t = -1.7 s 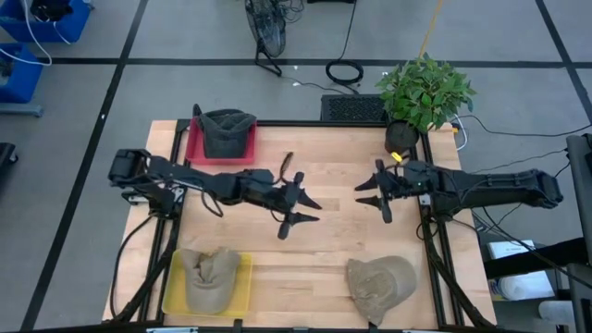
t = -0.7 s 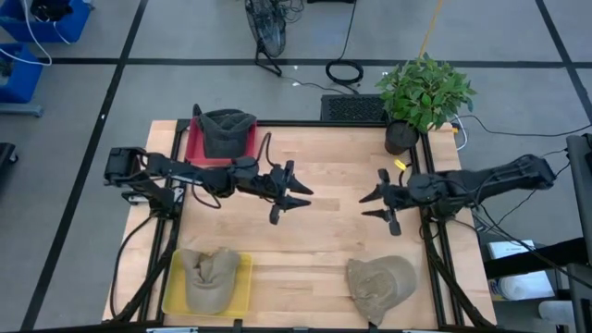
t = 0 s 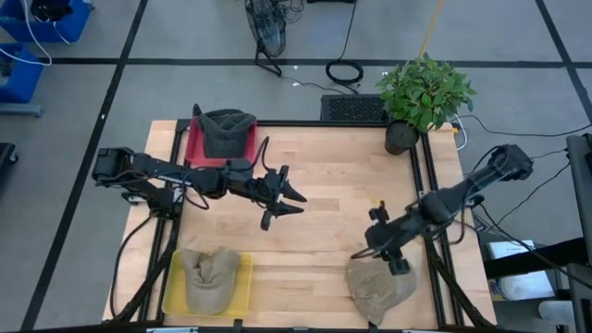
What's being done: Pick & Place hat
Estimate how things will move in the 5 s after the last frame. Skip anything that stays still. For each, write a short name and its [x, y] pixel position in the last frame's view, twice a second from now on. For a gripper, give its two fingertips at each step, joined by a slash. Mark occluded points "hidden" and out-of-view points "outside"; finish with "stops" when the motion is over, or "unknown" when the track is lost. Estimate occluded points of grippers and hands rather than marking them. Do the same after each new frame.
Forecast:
beige baseball cap: [380, 287] [380, 287] [380, 287] [381, 285] [371, 272] [347, 227] [343, 227] [342, 227] [342, 227] [342, 227] [333, 218]
robot's right gripper: [372, 257]/[369, 248] [382, 273]/[379, 263] [377, 275]/[375, 266] [380, 279]/[378, 270] [373, 268]/[373, 267] [354, 222]/[354, 222] [354, 226]/[355, 223] [348, 239]/[345, 230] [349, 233]/[347, 226] [349, 232]/[349, 231] [337, 218]/[337, 217]

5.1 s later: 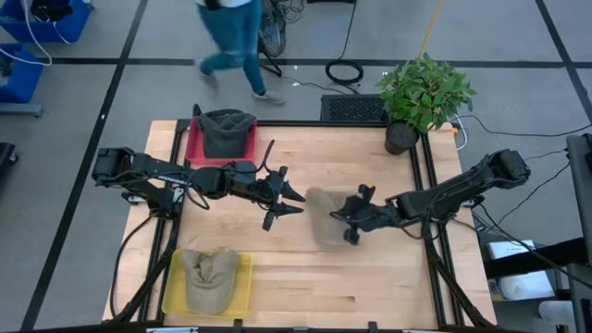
beige baseball cap: [332, 216] [321, 219] [313, 219] [314, 219] [314, 219] [314, 218] [313, 216] [308, 214] [290, 223] [243, 241] [215, 265]
robot's left gripper: [307, 201]/[304, 211] [307, 202]/[304, 211] [305, 205]/[302, 214] [305, 210]/[305, 219] [316, 222]/[316, 231] [315, 210]/[316, 224] [309, 209]/[310, 219] [309, 214]/[309, 215] [290, 218]/[289, 219] [237, 243]/[237, 243] [203, 267]/[203, 268]
robot's right gripper: [337, 214]/[337, 214] [319, 219]/[319, 218] [311, 213]/[313, 207] [343, 164]/[347, 157] [345, 162]/[348, 155] [345, 162]/[348, 156] [345, 162]/[348, 156] [345, 163]/[348, 156] [349, 163]/[352, 157] [355, 161]/[358, 156] [355, 162]/[358, 156]

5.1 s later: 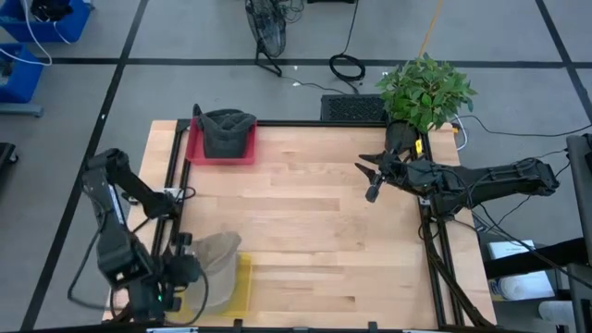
beige baseball cap: [210, 270] [208, 274] [206, 277] [204, 281] stops
robot's left gripper: [202, 271]/[201, 272] [202, 291]/[202, 292] [202, 286]/[201, 288] [195, 284]/[194, 286] [196, 278]/[195, 292] [195, 276]/[196, 290] [206, 307]/[206, 314] [203, 299]/[203, 300] [207, 305]/[208, 308] [209, 299]/[209, 300] [181, 280]/[182, 281]

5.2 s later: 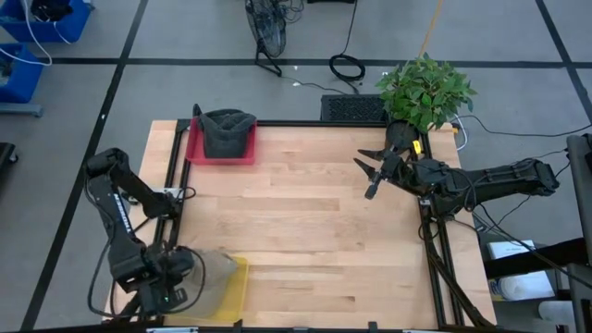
robot's left gripper: [178, 274]/[178, 276] [190, 281]/[190, 282] [189, 285]/[189, 286] [184, 286]/[185, 287] [181, 276]/[181, 277] [180, 279]/[181, 281] [208, 254]/[208, 255] [253, 239]/[253, 240] [274, 189]/[274, 191] [277, 174]/[278, 176] [250, 176]/[250, 177]
robot's right gripper: [354, 157]/[357, 151] [354, 157]/[357, 151] [353, 157]/[357, 151] [353, 160]/[357, 154] [352, 163]/[355, 157] [352, 164]/[355, 158] [350, 165]/[353, 159] [349, 165]/[352, 159] [349, 166]/[352, 160] [346, 172]/[348, 166] [360, 167]/[360, 166]

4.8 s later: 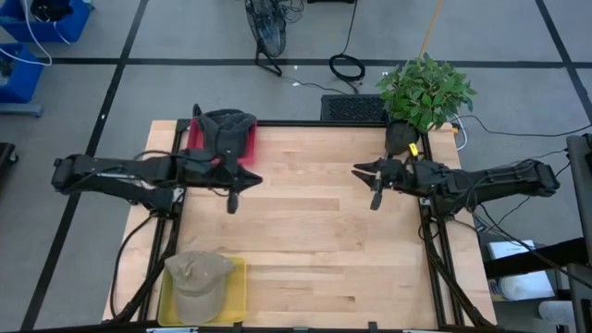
robot's left gripper: [265, 180]/[265, 182] [240, 182]/[240, 184] [234, 193]/[234, 194] [234, 200]/[233, 201] stops
robot's right gripper: [351, 170]/[352, 166] [369, 170]/[369, 170] [376, 179]/[376, 179] [374, 184]/[374, 184] [372, 190]/[372, 190] stops

